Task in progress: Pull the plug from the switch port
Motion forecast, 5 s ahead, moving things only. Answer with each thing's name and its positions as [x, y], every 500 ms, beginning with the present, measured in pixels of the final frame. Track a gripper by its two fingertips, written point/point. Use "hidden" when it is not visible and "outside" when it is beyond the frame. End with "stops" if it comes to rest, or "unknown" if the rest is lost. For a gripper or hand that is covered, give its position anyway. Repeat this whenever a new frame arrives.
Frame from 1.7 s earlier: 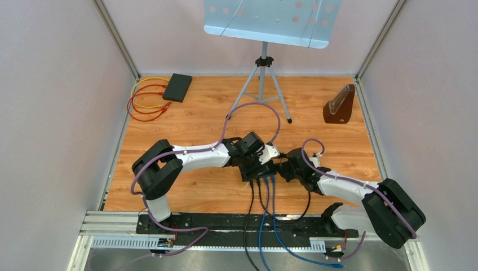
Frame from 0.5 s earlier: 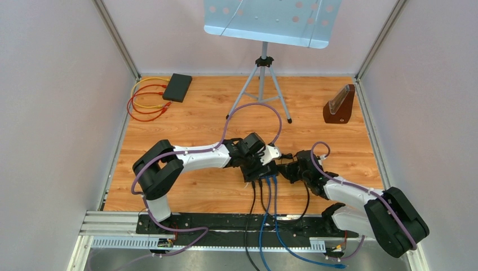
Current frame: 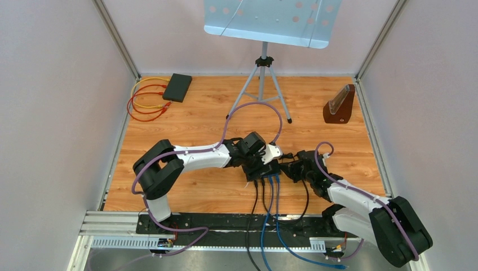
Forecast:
black power adapter with thin cord: [296, 159] [297, 159] [297, 159] [298, 159] [299, 159] [301, 159] [306, 156] [306, 154] stops
robot's left gripper: [253, 164]/[258, 178] [254, 164]/[259, 178] [254, 165]/[260, 179] [255, 165]/[260, 179] [255, 165]/[261, 179] [251, 167]/[256, 181] [247, 166]/[256, 183] [253, 153]/[266, 169] [242, 145]/[258, 160] [239, 147]/[255, 161] [239, 148]/[254, 162]
robot's right gripper: [281, 164]/[281, 165] [282, 165]/[282, 166] [283, 167]/[283, 168] [284, 165]/[284, 166] [284, 166]/[285, 167] [292, 162]/[292, 163] [296, 152]/[296, 153] [293, 140]/[294, 142] [294, 144]/[295, 145] [290, 147]/[293, 150] [289, 140]/[298, 148]

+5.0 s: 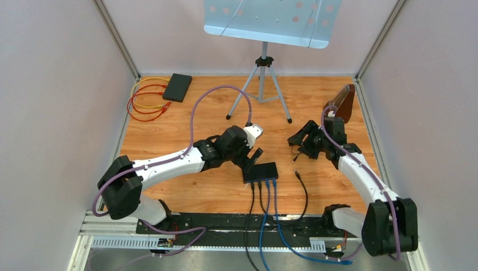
robot's left gripper: [238, 148]/[254, 162] [244, 158]/[256, 174] [249, 163]/[257, 180] [249, 166]/[255, 181] stops
robot's right gripper: [289, 140]/[298, 148] [282, 164]/[289, 173] [277, 179]/[284, 188] [275, 180]/[281, 188] [268, 176]/[271, 181] stops

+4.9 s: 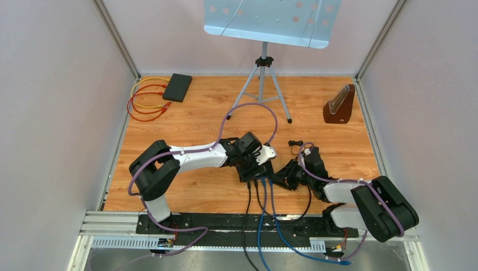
short blue ethernet cable: [291, 239] [291, 239] [291, 239] [291, 239] [291, 239] [290, 239] [290, 240] [290, 240] [290, 242] [291, 245] [285, 225]
robot's right gripper: [269, 177]/[271, 180] [269, 173]/[272, 178] [268, 175]/[271, 179] [269, 177]/[271, 180] [269, 178]/[270, 180] [267, 179]/[268, 180] [268, 180]/[268, 181] [269, 181]/[270, 181] [269, 184]/[270, 185] [268, 191]/[269, 192] [270, 169]/[270, 169]

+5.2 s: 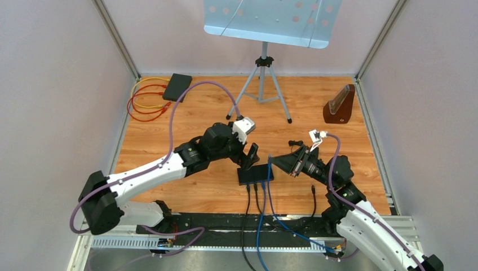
short blue ethernet cable: [282, 215] [272, 201] [265, 192] [263, 190] [260, 184] [259, 180] [259, 176] [264, 169] [300, 137] [300, 154] [299, 157]
robot's left gripper: [244, 143]/[259, 158] [235, 144]/[250, 157] [244, 151]/[255, 167] [256, 160]/[256, 160] [246, 150]/[246, 150] [245, 146]/[245, 146] [243, 148]/[245, 148] [227, 139]/[246, 143] [221, 138]/[242, 143] [224, 143]/[244, 149] [224, 144]/[243, 151]
robot's right gripper: [269, 159]/[269, 159] [255, 137]/[255, 137] [254, 133]/[255, 133] [250, 139]/[253, 137] [262, 167]/[269, 165] [242, 177]/[253, 171] [239, 165]/[240, 164] [248, 158]/[249, 157] [292, 120]/[293, 119] [282, 145]/[283, 145] [279, 147]/[280, 147]

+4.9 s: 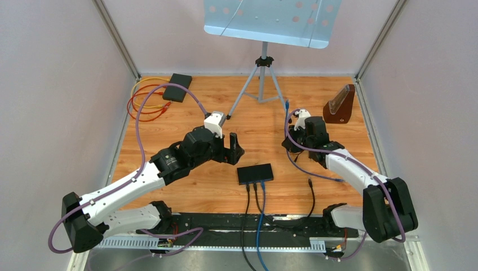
short blue ethernet cable: [300, 154] [296, 166] stops
robot's left gripper: [224, 144]/[244, 150] [223, 145]/[242, 152] [229, 153]/[246, 164] [239, 163]/[252, 178] [242, 165]/[251, 182] stops
robot's right gripper: [283, 144]/[284, 143] [278, 159]/[283, 159] [279, 150]/[288, 151] [275, 173]/[281, 180] [270, 177]/[275, 183] [264, 185]/[268, 190] [266, 177]/[269, 182] [262, 176]/[265, 182] stops

